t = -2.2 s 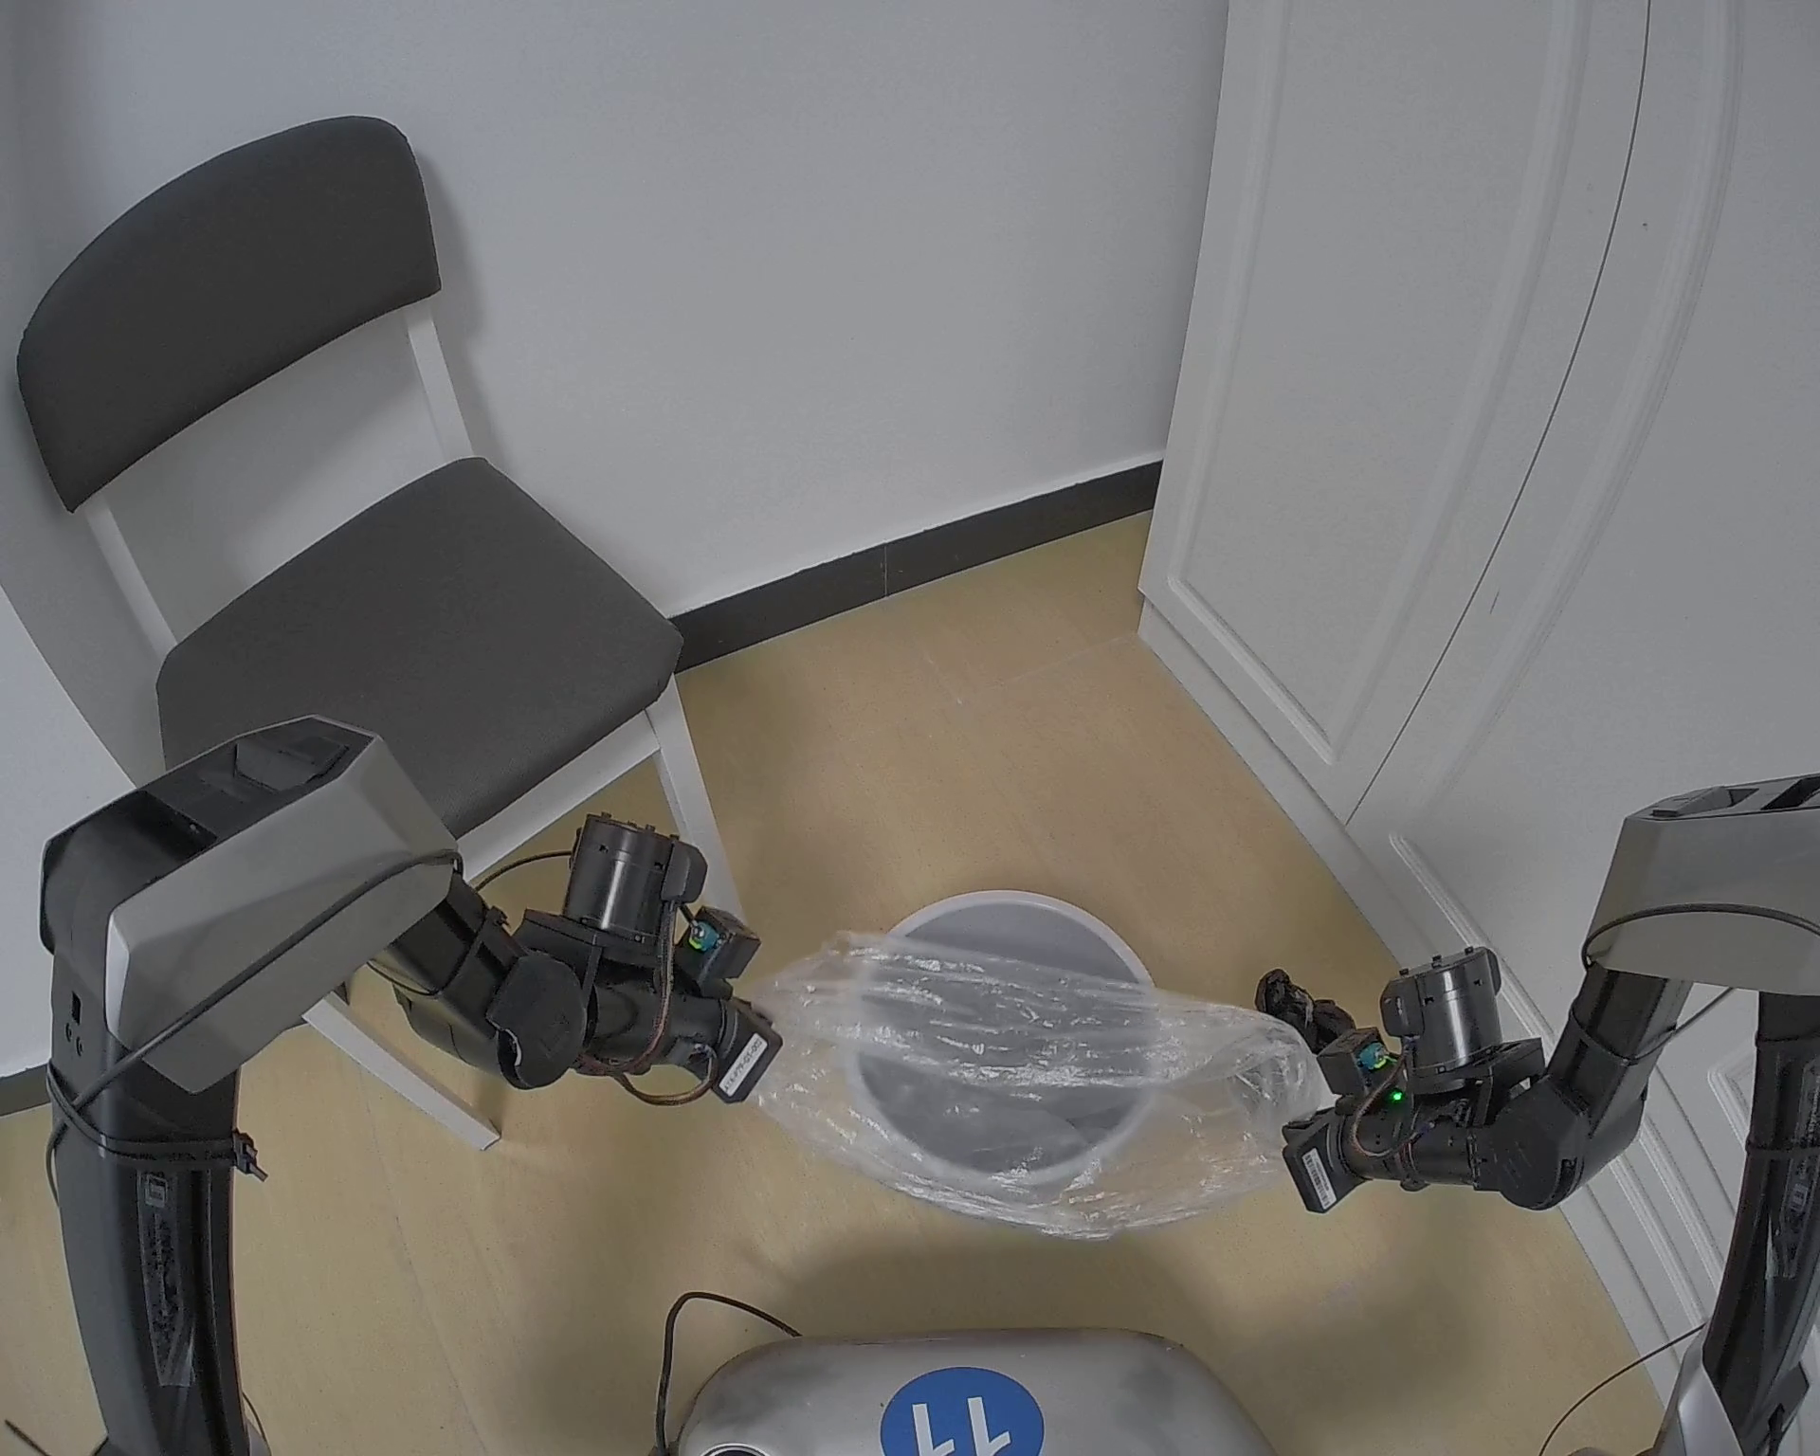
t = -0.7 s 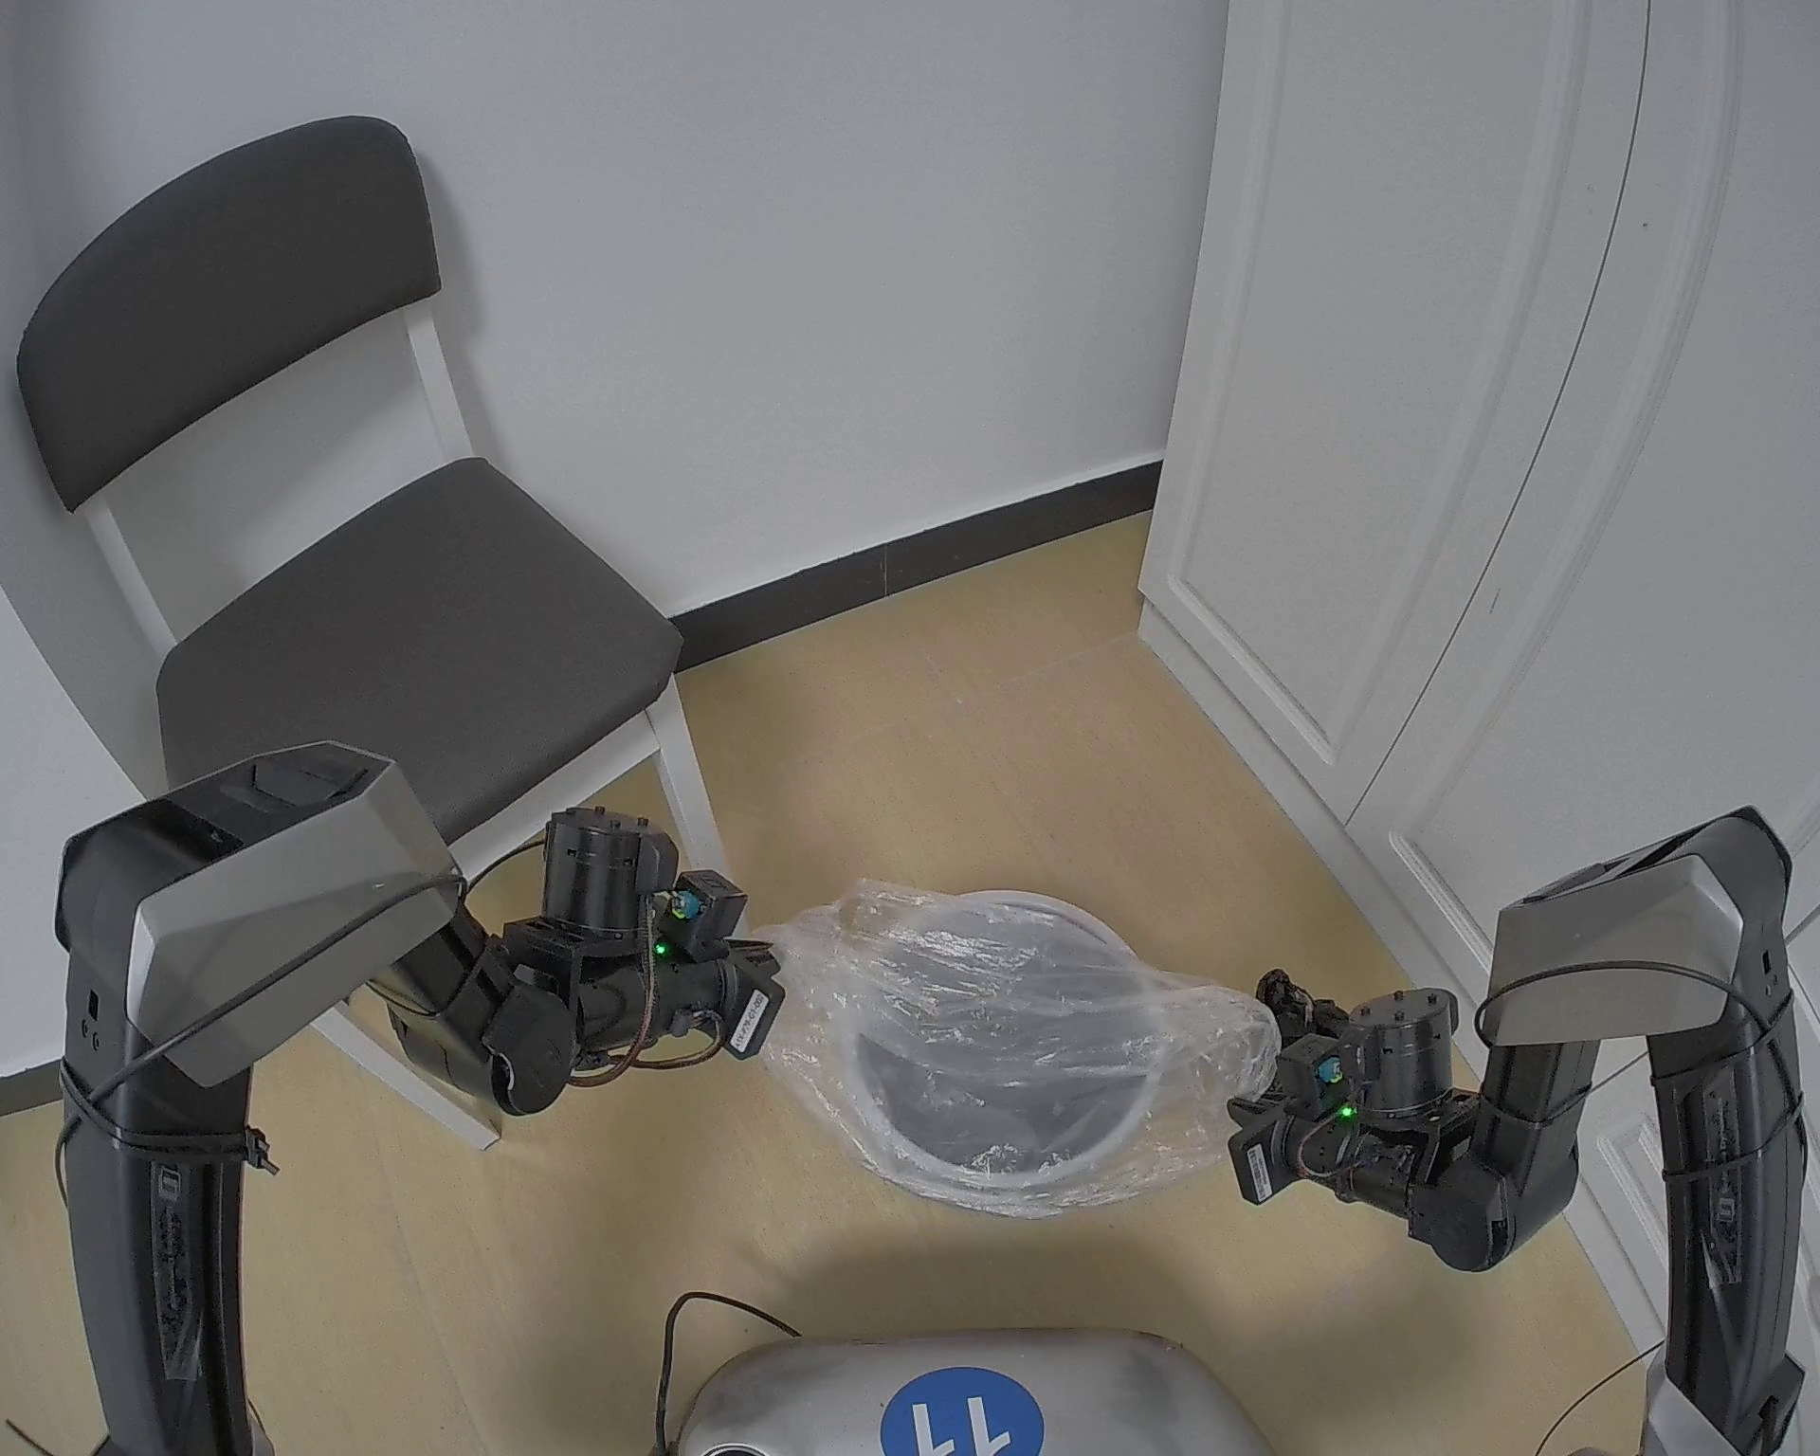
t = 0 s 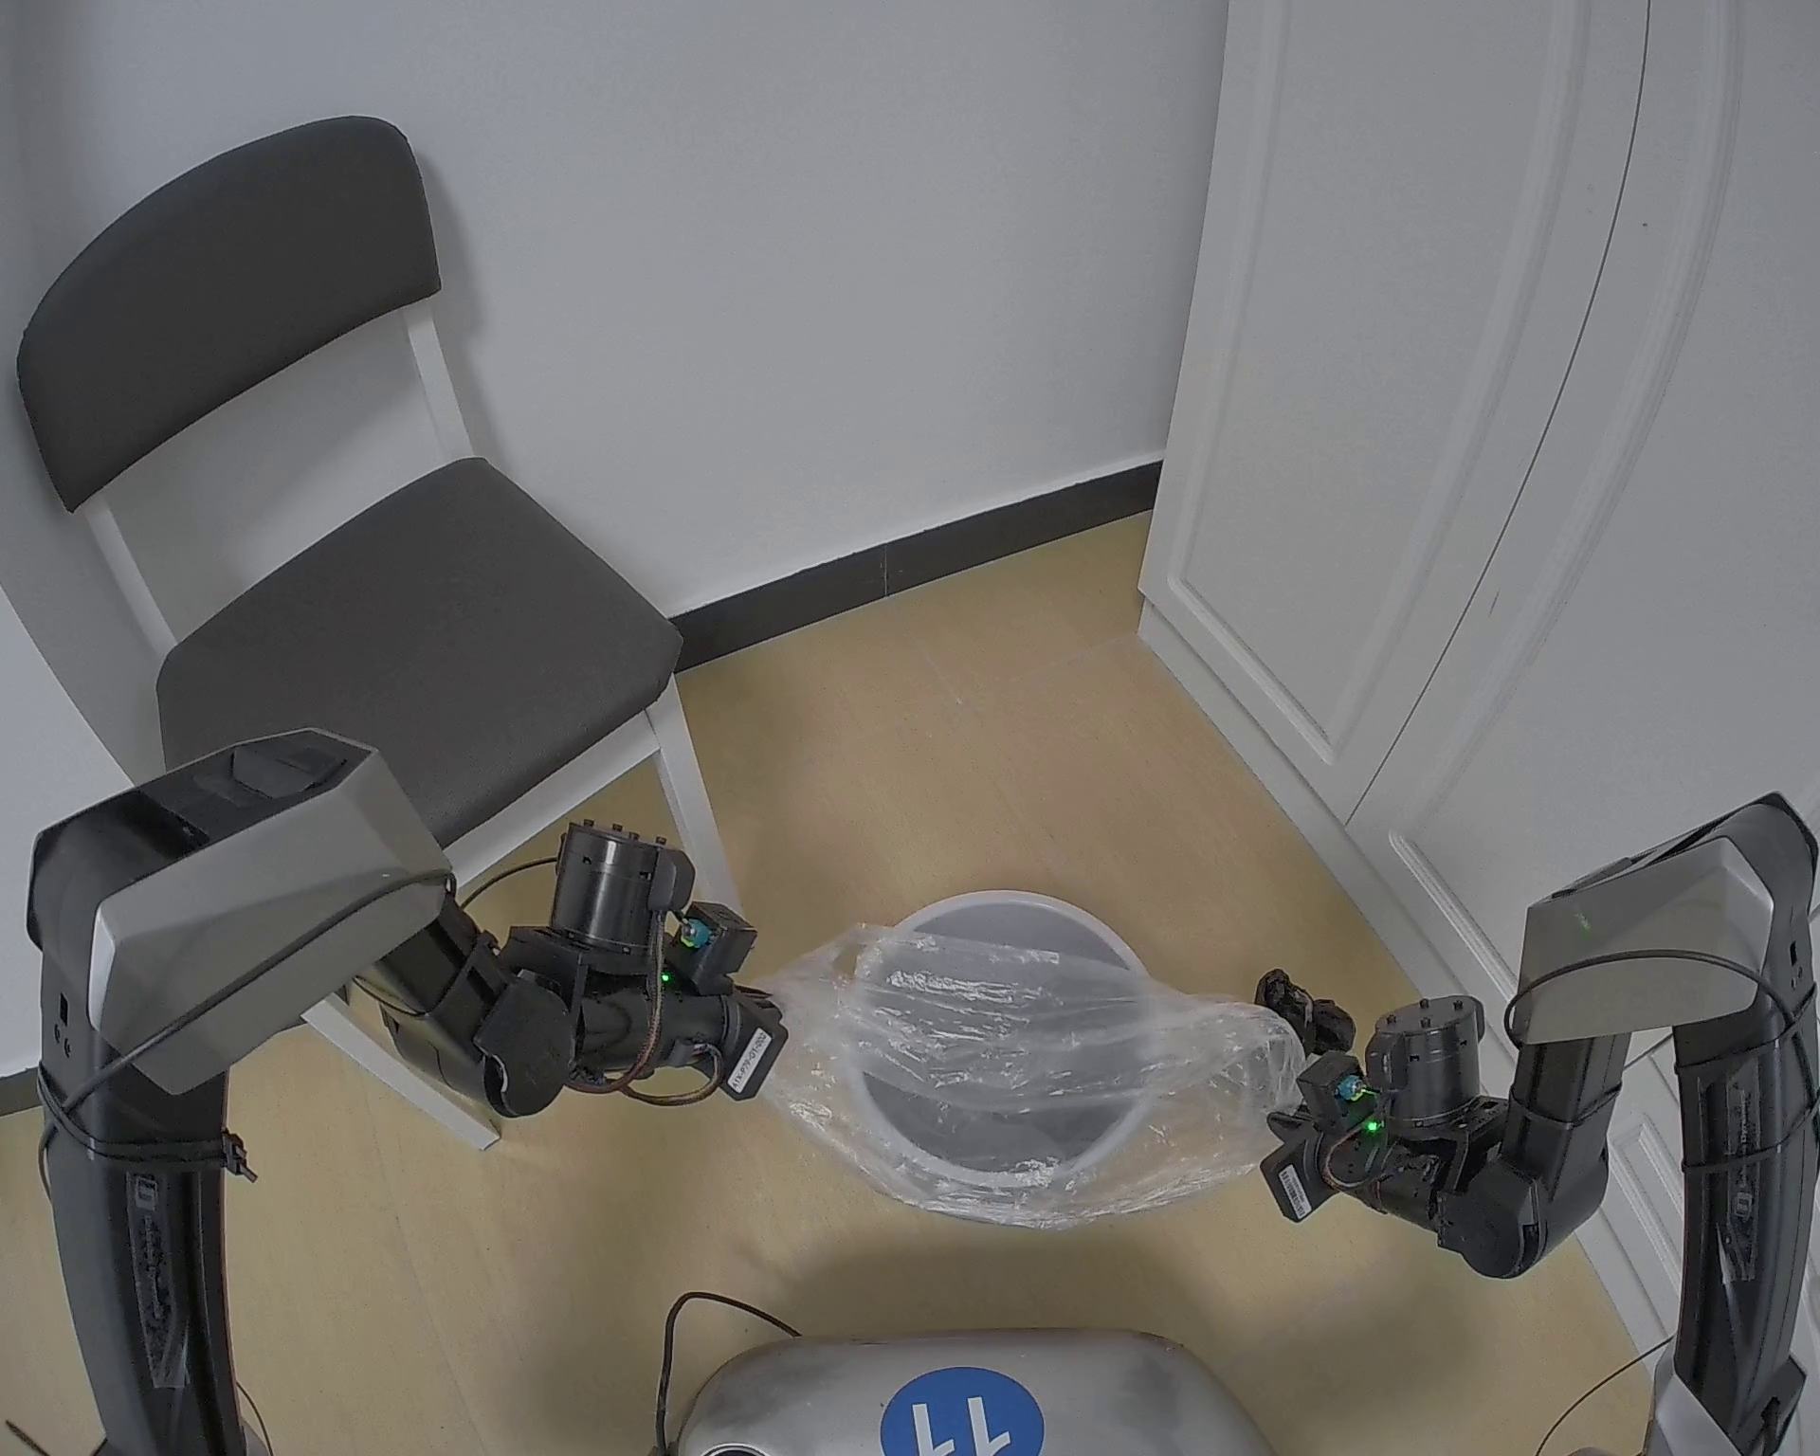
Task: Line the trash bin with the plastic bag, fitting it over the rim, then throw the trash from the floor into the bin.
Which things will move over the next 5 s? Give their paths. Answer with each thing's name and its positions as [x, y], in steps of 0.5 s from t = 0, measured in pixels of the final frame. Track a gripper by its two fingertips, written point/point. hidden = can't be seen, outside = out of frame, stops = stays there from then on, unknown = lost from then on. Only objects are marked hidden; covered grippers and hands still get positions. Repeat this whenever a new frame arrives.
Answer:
clear plastic bag: [1024, 1075] [1020, 1060] [1017, 1057] [1011, 1067] [1005, 1075] [1004, 1075] [1004, 1075] [1003, 1074] [1003, 1063] [1009, 1040] [1015, 1018]
robot's left gripper: [772, 1003]/[777, 1007] [772, 986]/[778, 990] [769, 981]/[774, 985] [713, 962]/[816, 1039] [689, 939]/[792, 1024] [686, 929]/[790, 1016] [688, 927]/[793, 1015] [689, 927]/[794, 1015] [690, 915]/[796, 1002] [707, 872]/[818, 955] [716, 869]/[830, 947]
robot's right gripper: [1275, 1119]/[1280, 1115] [1234, 1142]/[1299, 1089] [1245, 1130]/[1325, 1045] [1224, 1078]/[1321, 1007] [1129, 1107]/[1236, 1018] [1041, 1105]/[1122, 973] [1003, 1121]/[1074, 995] [1015, 1090]/[1057, 1021] [1041, 956]/[1045, 950] [1052, 826]/[1057, 821] [1047, 782]/[1052, 778]

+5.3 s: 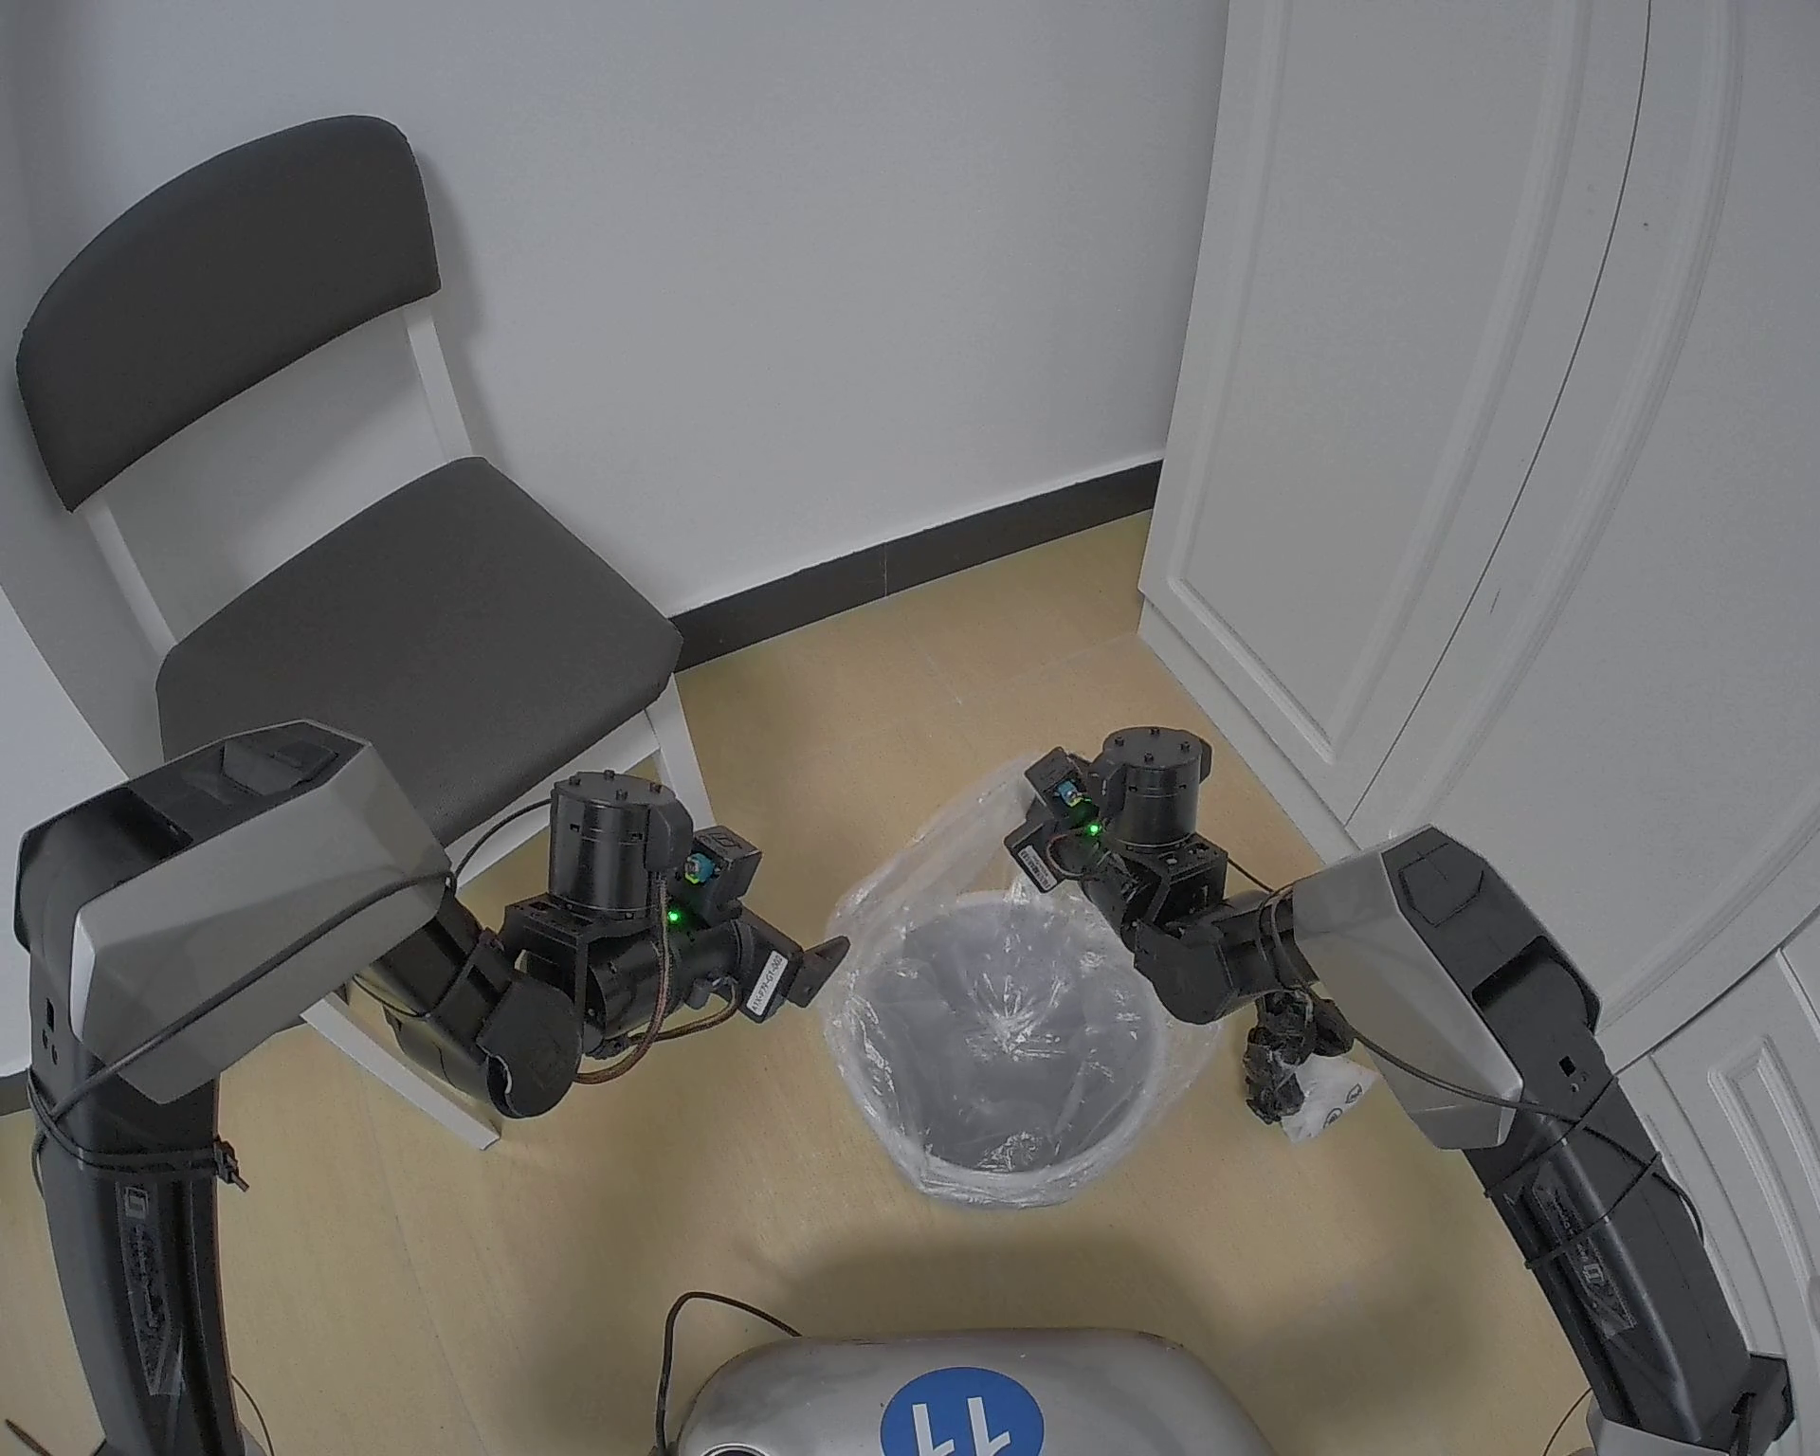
clear plastic bag: [1018, 1004] [1021, 1006] [1024, 1008] [1027, 1010] [1018, 1010] [998, 1044] [1007, 1038] [1010, 1038] stops
robot's left gripper: [724, 863]/[838, 942] [723, 862]/[839, 939] [761, 866]/[882, 949] [776, 888]/[898, 970] [705, 893]/[817, 966] [672, 924]/[776, 1000] [717, 902]/[829, 983] [744, 876]/[861, 946] [743, 853]/[860, 910] [747, 833]/[865, 882] [734, 830]/[850, 872]
robot's right gripper: [1021, 789]/[1061, 758] [979, 890]/[1073, 808] [922, 905]/[1042, 836] [1118, 906]/[1247, 889] [1179, 900]/[1299, 892] [1183, 929]/[1301, 917] [1143, 932]/[1265, 918] [1123, 942]/[1240, 930] [1136, 914]/[1247, 915] [1131, 875]/[1237, 888] [1127, 880]/[1226, 897]

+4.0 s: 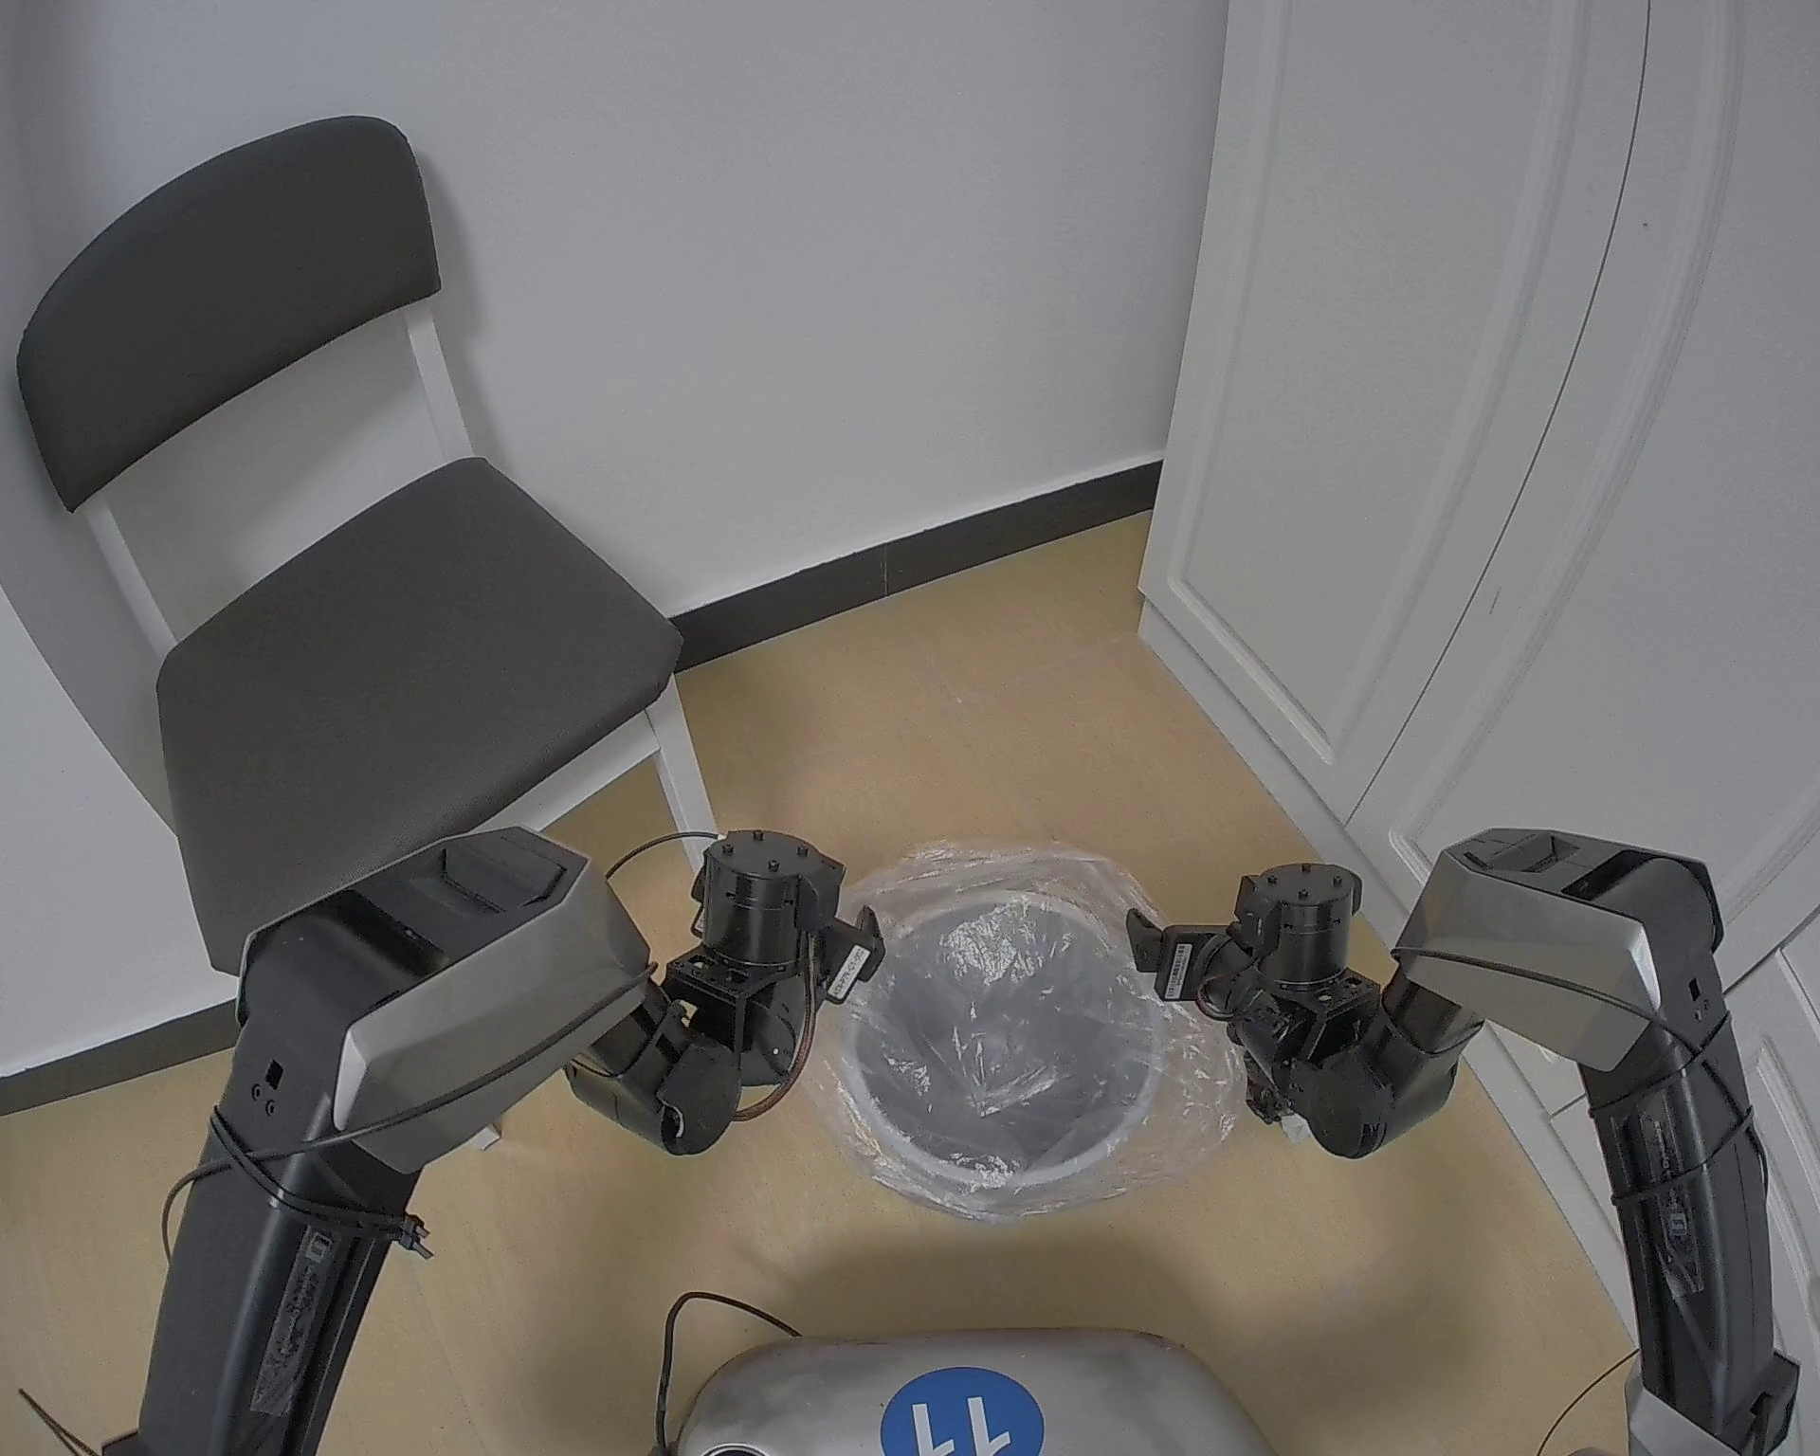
robot's left gripper: [743, 853]/[860, 910] [747, 833]/[865, 882] [734, 830]/[850, 872] [726, 865]/[837, 910] [708, 881]/[819, 932] [699, 870]/[815, 929] [709, 907]/[819, 977] [698, 906]/[806, 972] [693, 924]/[803, 975] [706, 932]/[813, 983] [693, 945]/[795, 1000]
robot's right gripper: [1136, 914]/[1247, 915] [1131, 875]/[1237, 888] [1127, 880]/[1226, 897] [1130, 903]/[1229, 919] [1143, 917]/[1244, 933] [1155, 910]/[1263, 915] [1181, 985]/[1291, 968] [1175, 1042]/[1282, 1024] [1169, 961]/[1274, 957] [1148, 924]/[1248, 925] [1169, 913]/[1262, 927]

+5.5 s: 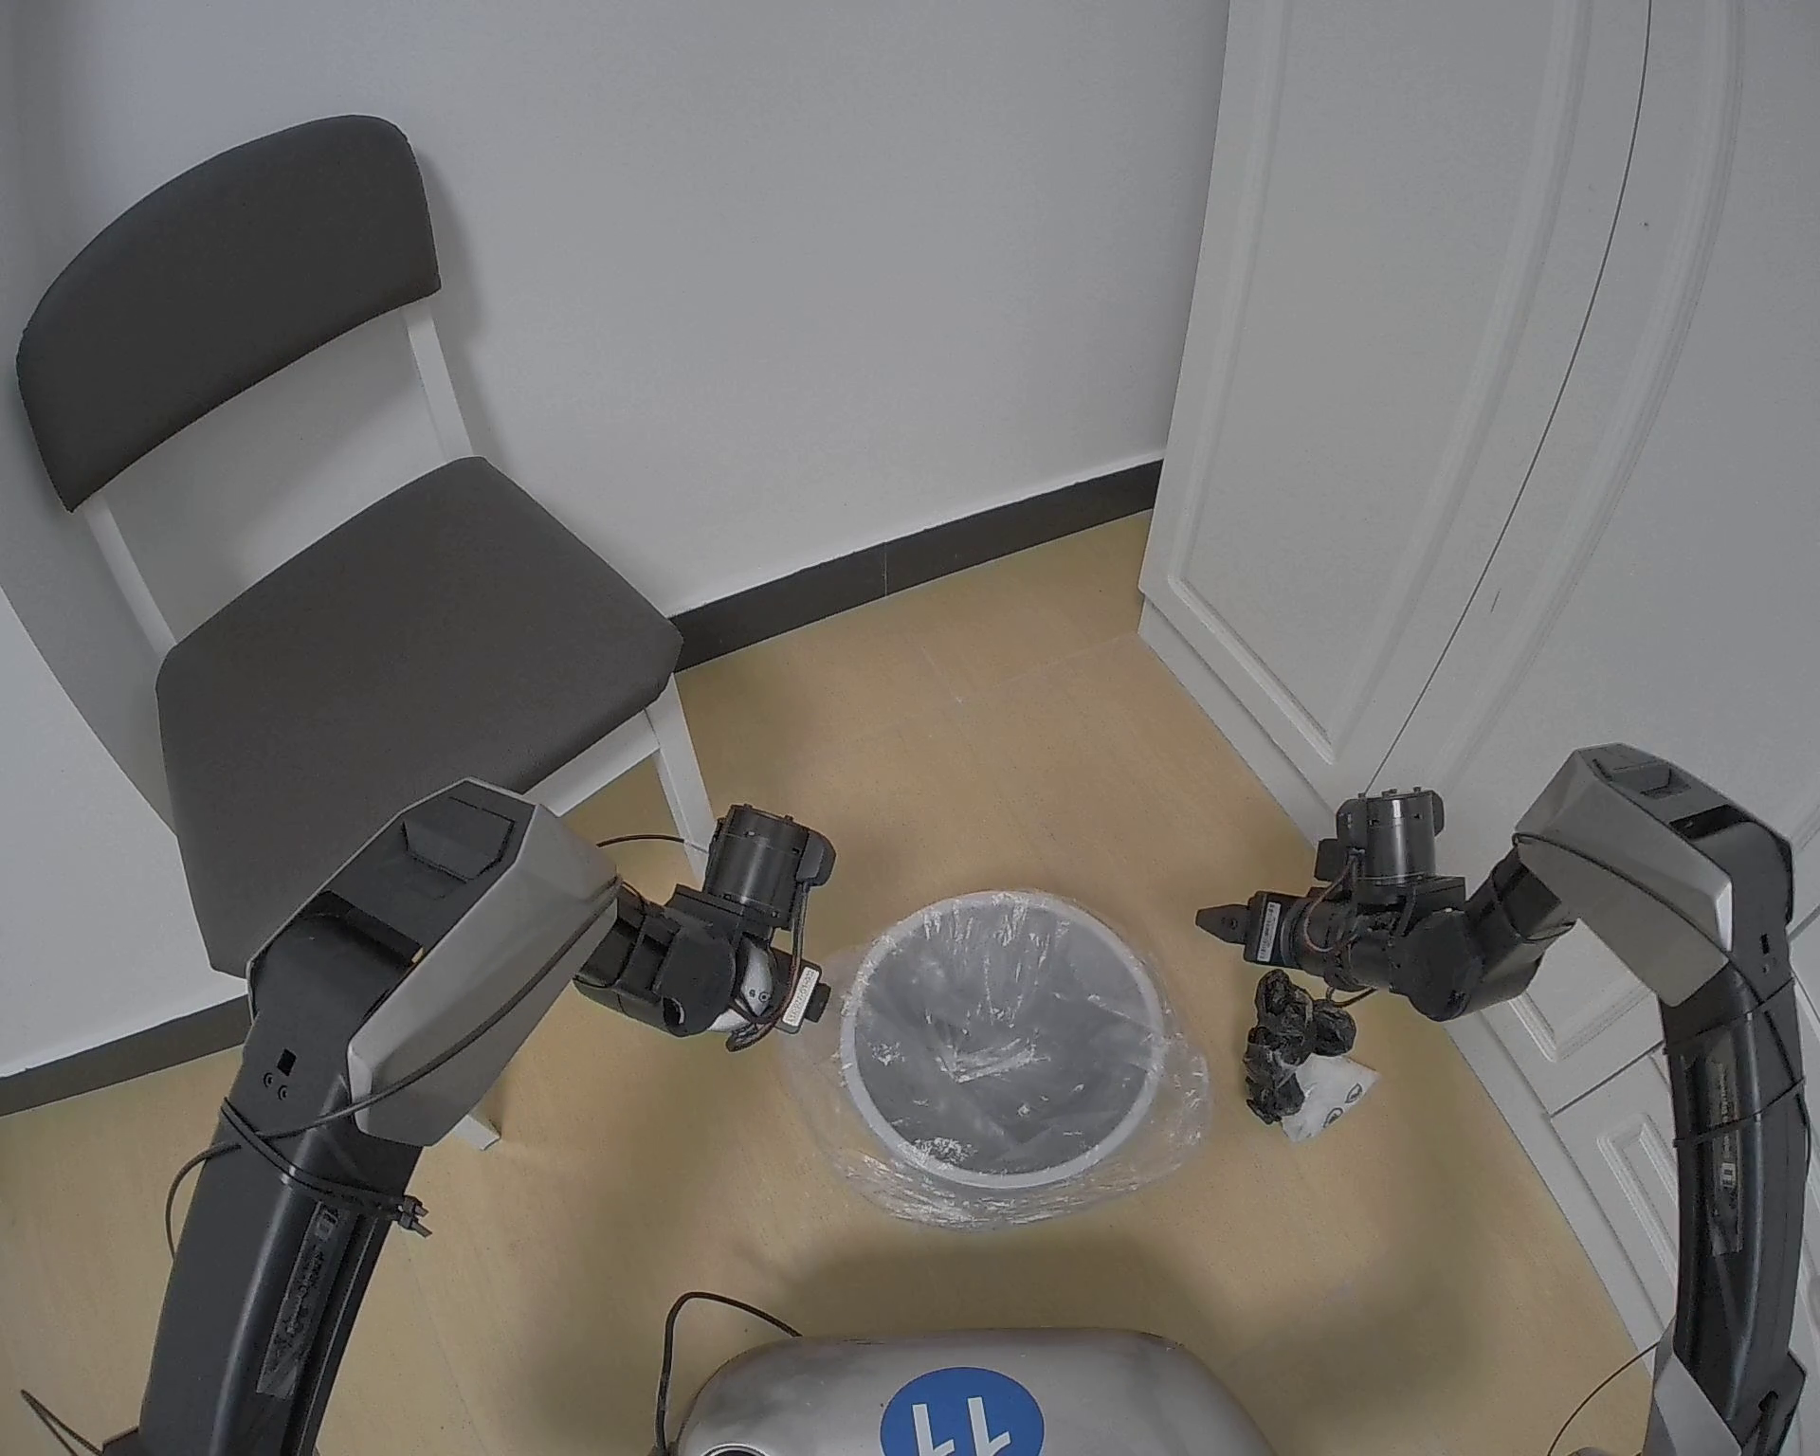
robot's left gripper: [689, 942]/[801, 989] [692, 927]/[816, 970] [707, 886]/[841, 932] [720, 857]/[860, 903] [711, 848]/[857, 889] [702, 853]/[849, 896] [715, 833]/[871, 874] [716, 847]/[874, 891] [709, 845]/[871, 889] [649, 821]/[830, 860] [533, 763]/[738, 791]
robot's right gripper: [1205, 918]/[1298, 931] [1223, 1063]/[1316, 1021] [1207, 1050]/[1290, 1012] [1175, 986]/[1252, 955] [1125, 984]/[1203, 960] [1109, 957]/[1192, 944] [1090, 882]/[1172, 892] [1101, 910]/[1190, 908] [1122, 916]/[1212, 899] [1196, 794]/[1290, 750] [1316, 799]/[1419, 799]

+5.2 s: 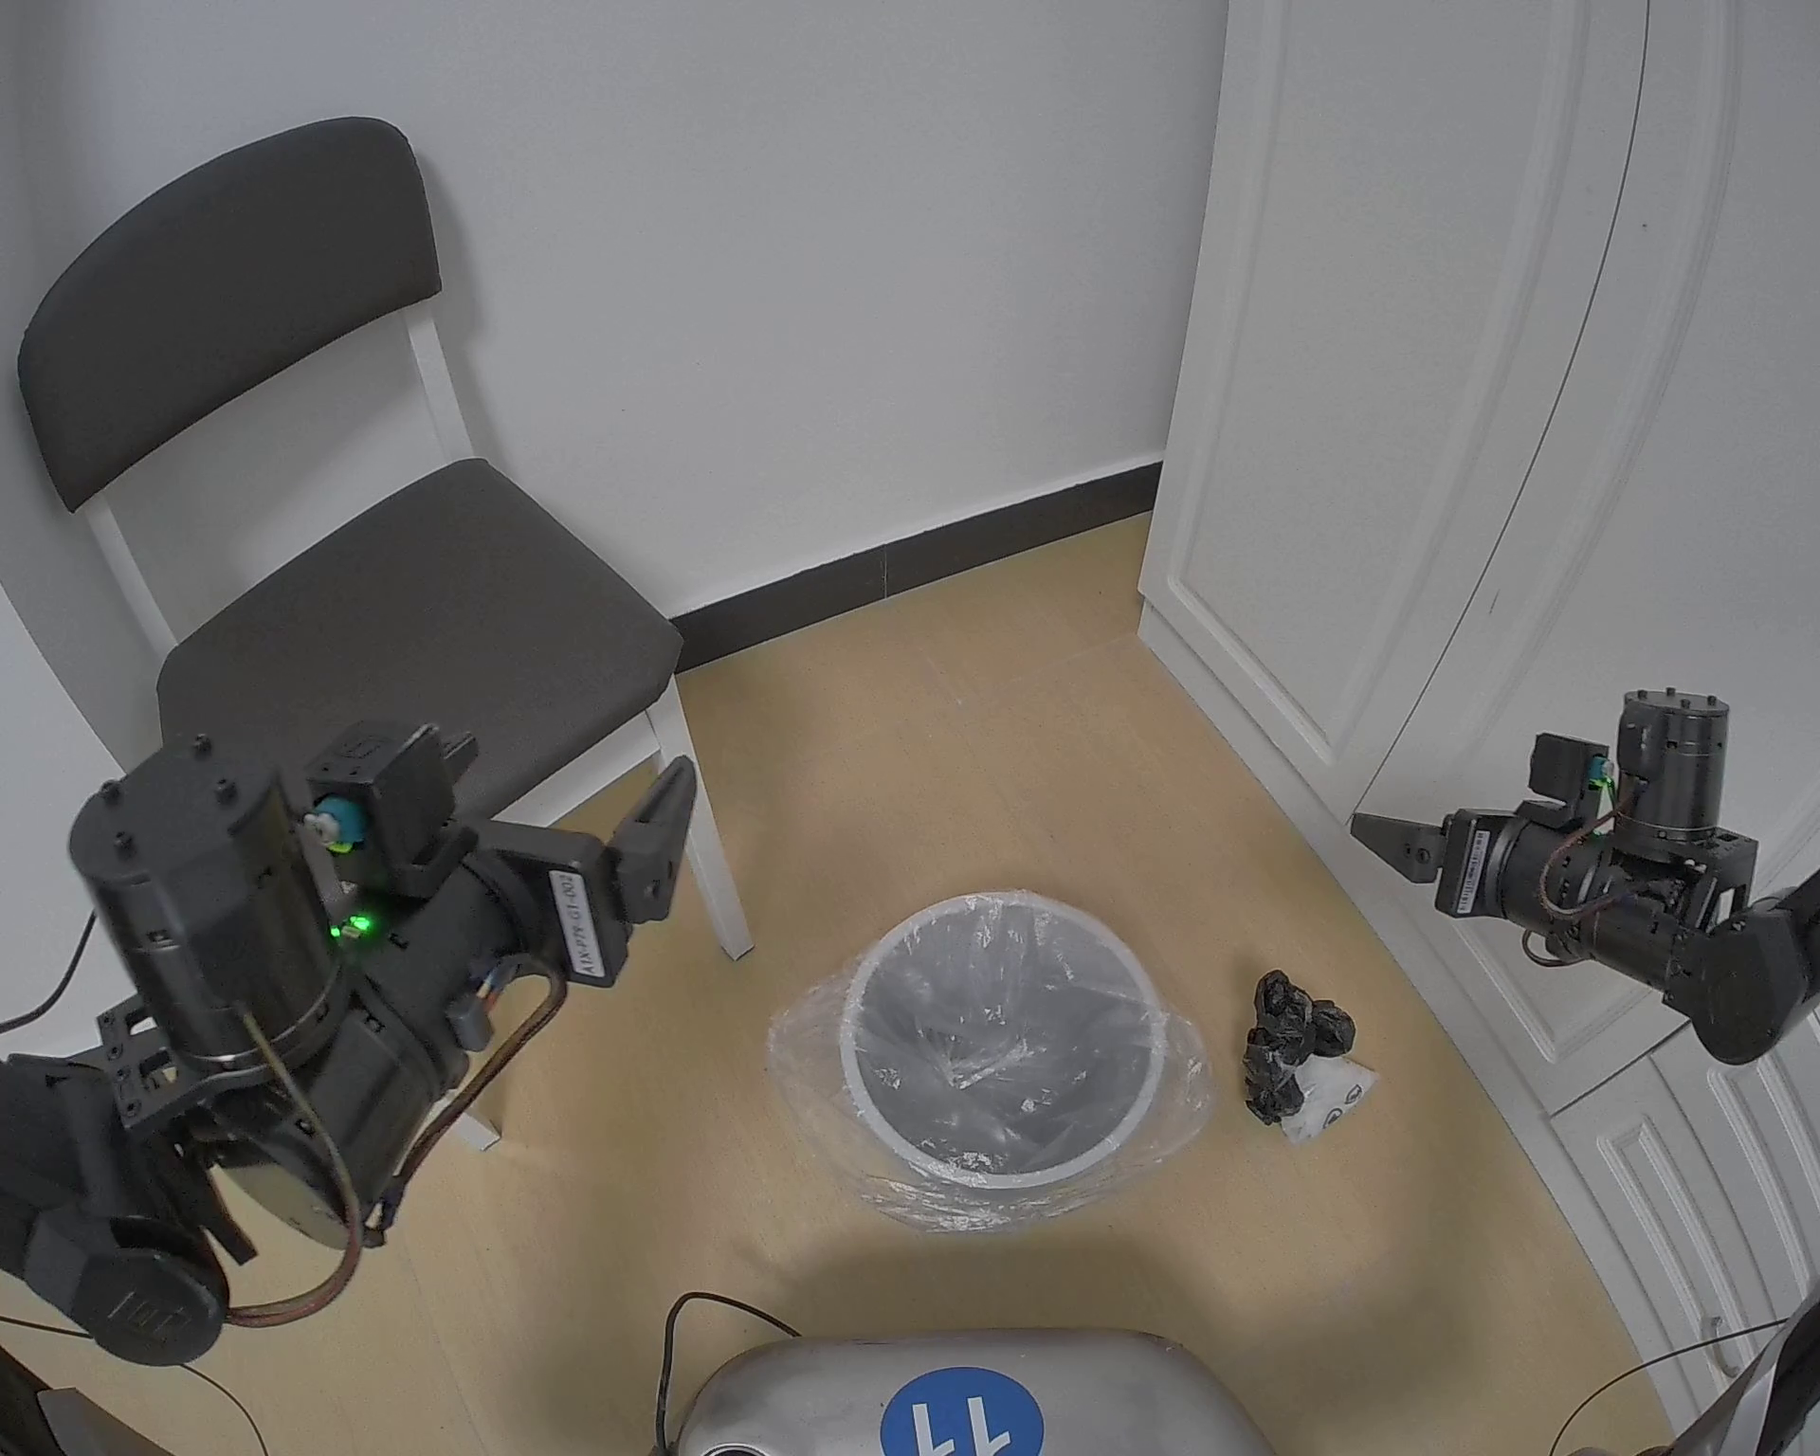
clear plastic bag: [990, 1061] [990, 1061] [990, 1061] [990, 1061] [987, 1043] [987, 1023] stops
robot's left gripper: [465, 750]/[671, 769] [338, 768]/[529, 771] [219, 835]/[386, 833] [291, 894]/[458, 939] [315, 934]/[478, 1000] [293, 917]/[454, 982] [255, 892]/[418, 960] [155, 830]/[307, 864] [140, 825]/[289, 854] [156, 846]/[307, 882] [163, 859]/[315, 898]
robot's right gripper: [1362, 824]/[1466, 827] [1493, 914]/[1598, 898] [1588, 945]/[1686, 943] [1584, 937]/[1682, 938] [1541, 980]/[1641, 979] [1502, 992]/[1601, 1004] [1431, 906]/[1526, 936] [1330, 896]/[1415, 936] [1267, 908]/[1350, 945] [1240, 939]/[1323, 970] [1237, 962]/[1321, 992]

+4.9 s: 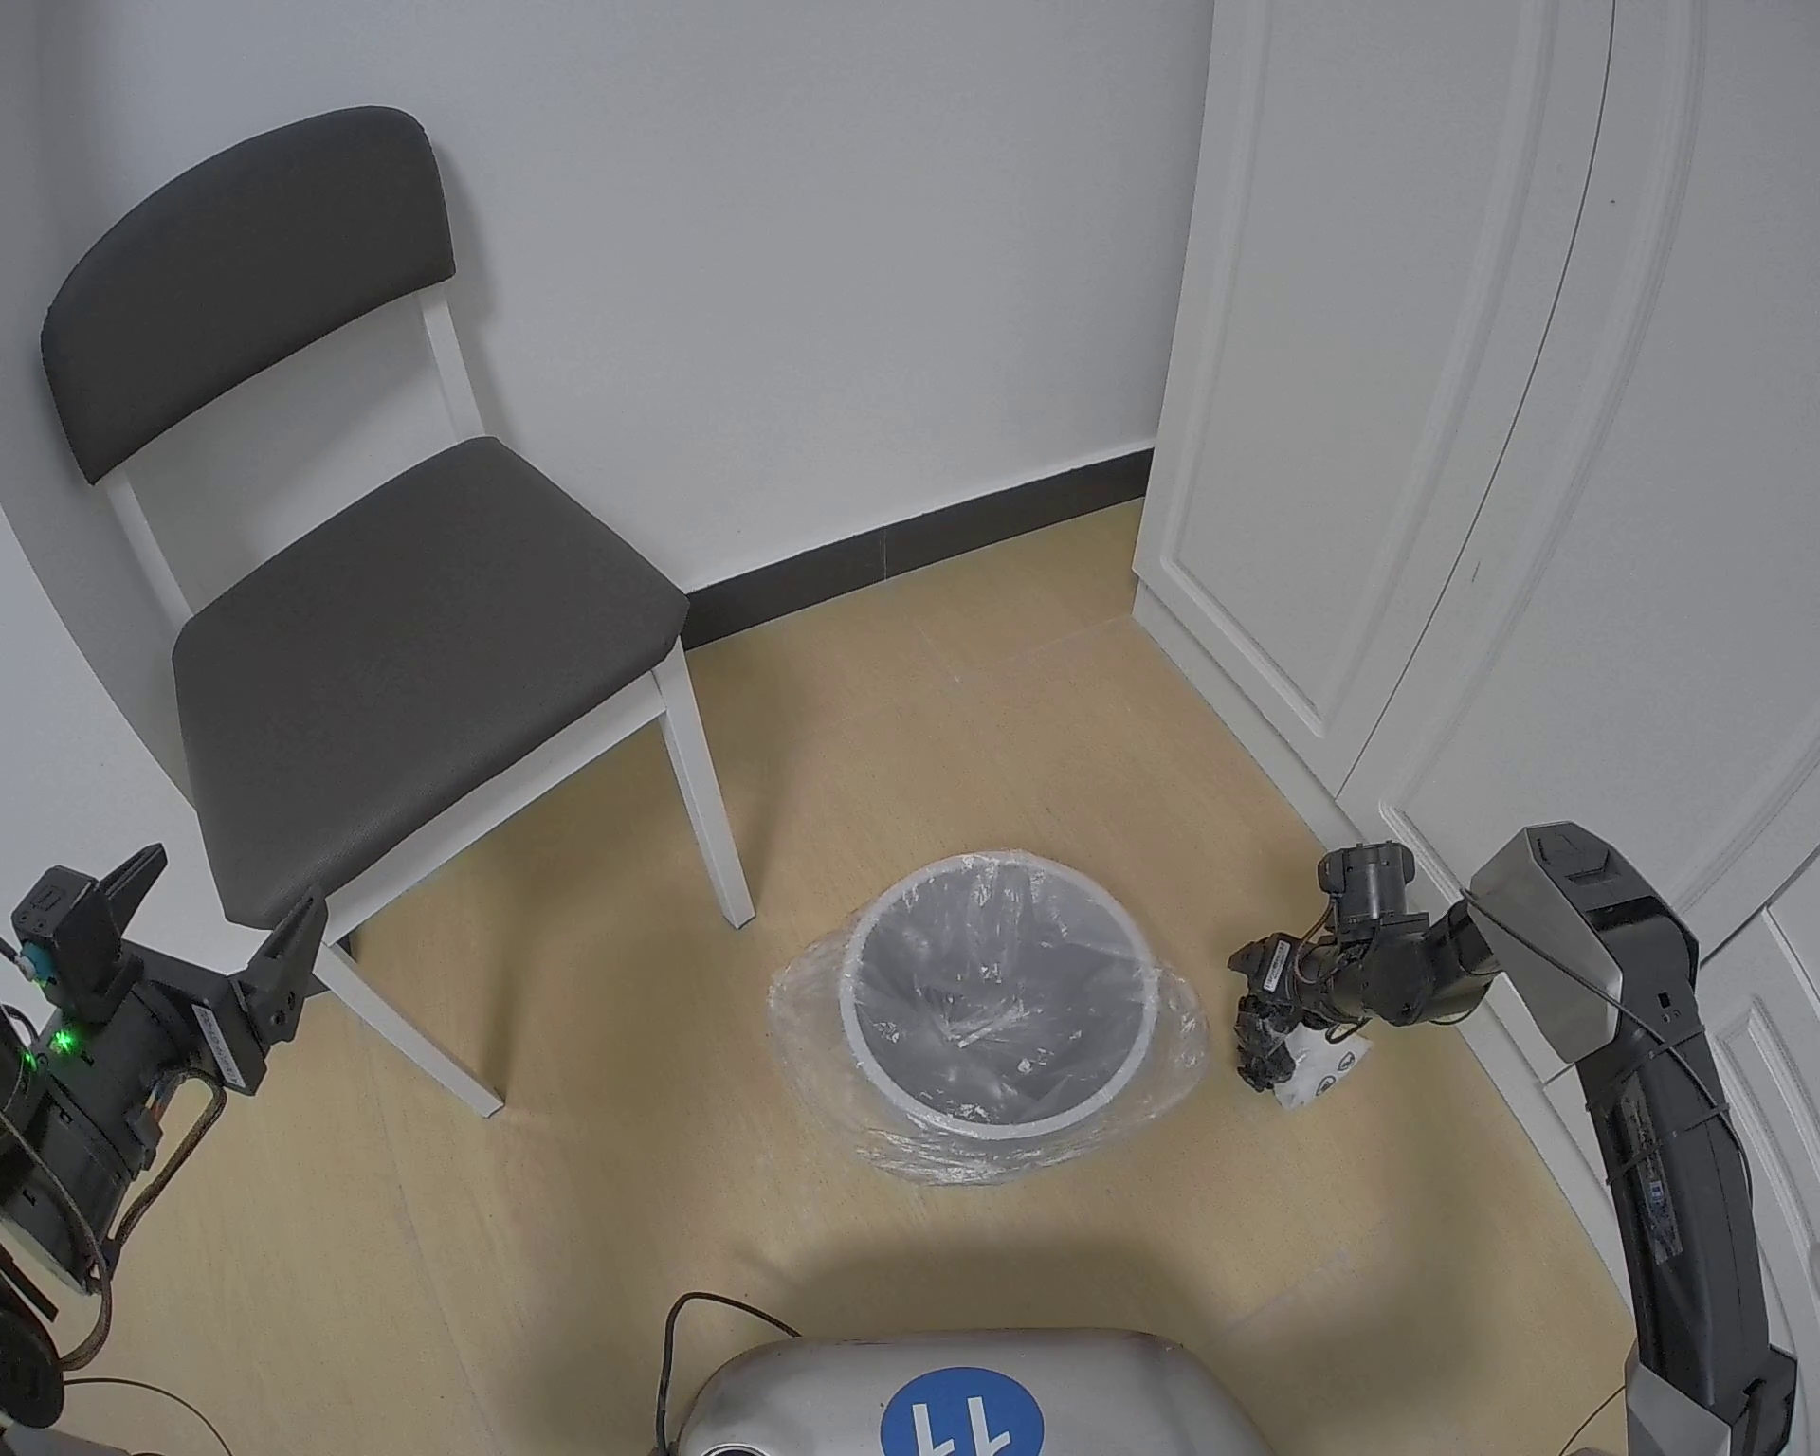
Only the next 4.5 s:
crumpled black and white trash: [1294, 1021] [1294, 1023] [1294, 1025] [1299, 995] [1326, 834] [1226, 827] [1125, 873] [1030, 922] [980, 963] [998, 985]
robot's left gripper: [160, 857]/[312, 894] [171, 868]/[324, 910] [183, 878]/[337, 925] [204, 889]/[366, 964] [146, 848]/[314, 941] [111, 816]/[279, 906] stops
robot's right gripper: [1237, 963]/[1321, 994] [1238, 970]/[1322, 1000] [1278, 982]/[1284, 984] [1298, 954]/[1303, 957] [1345, 754]/[1351, 757] [1257, 718]/[1265, 721] [1130, 784]/[1138, 785] [1037, 843]/[1045, 843] [1006, 899]/[1013, 899] [1023, 926]/[1031, 926]

